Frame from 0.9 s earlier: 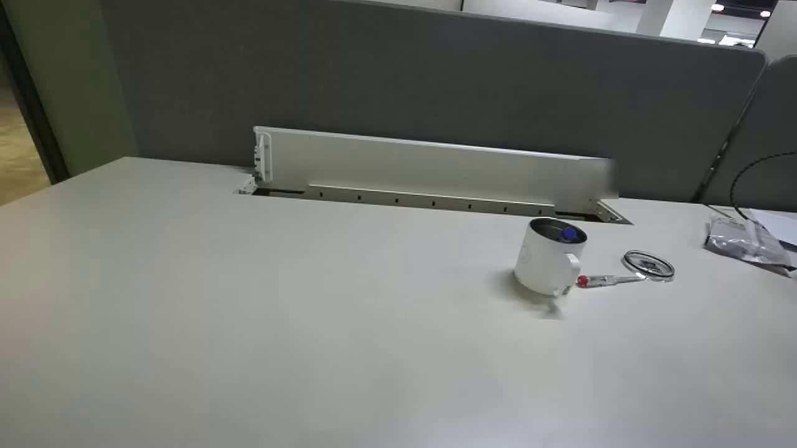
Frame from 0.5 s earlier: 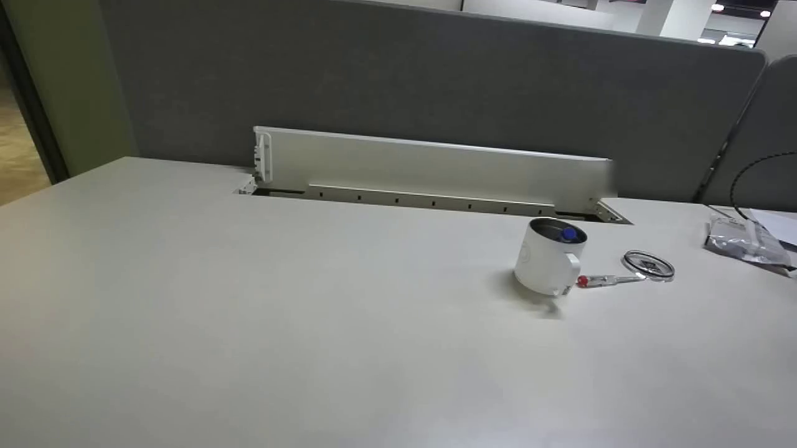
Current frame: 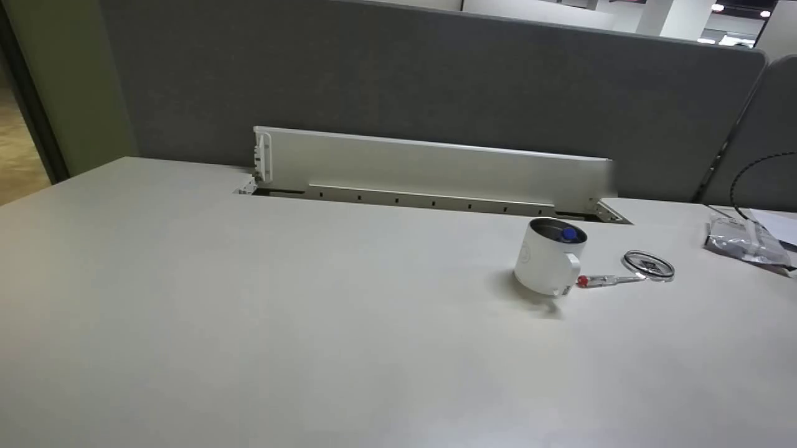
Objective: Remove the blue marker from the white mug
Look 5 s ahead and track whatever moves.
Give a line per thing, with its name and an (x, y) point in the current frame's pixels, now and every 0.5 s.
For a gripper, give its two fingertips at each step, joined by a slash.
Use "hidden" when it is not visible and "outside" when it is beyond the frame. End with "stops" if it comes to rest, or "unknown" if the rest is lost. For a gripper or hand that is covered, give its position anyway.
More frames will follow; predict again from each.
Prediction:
blue marker: (548, 256) (548, 256) (548, 256) (548, 256) (548, 256) (548, 256) (547, 252) (546, 215) (521, 162) (461, 178) (429, 219)
black robot gripper: outside outside outside (611, 109)/(673, 117) (580, 179)/(637, 180) (560, 231)/(599, 229) (557, 235)/(574, 233) (558, 193)/(573, 192) (531, 138)/(548, 138) (473, 158)/(487, 157) (438, 205)/(451, 202)

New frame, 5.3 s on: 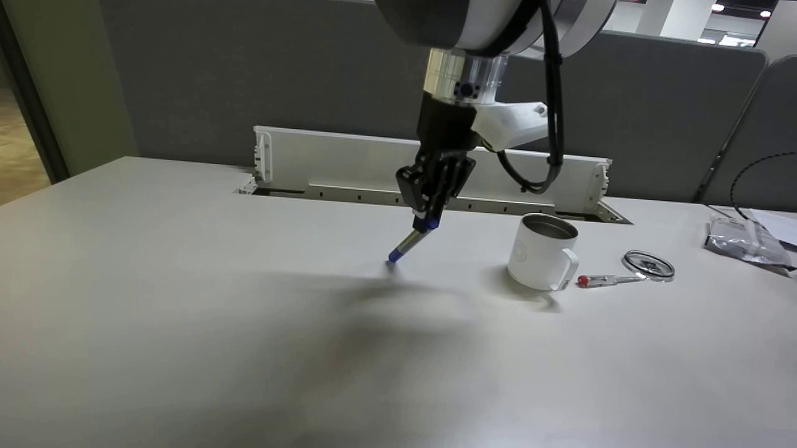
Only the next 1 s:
black robot gripper: (420, 230)/(432, 227) (422, 240)/(438, 235) (425, 249)/(444, 243)

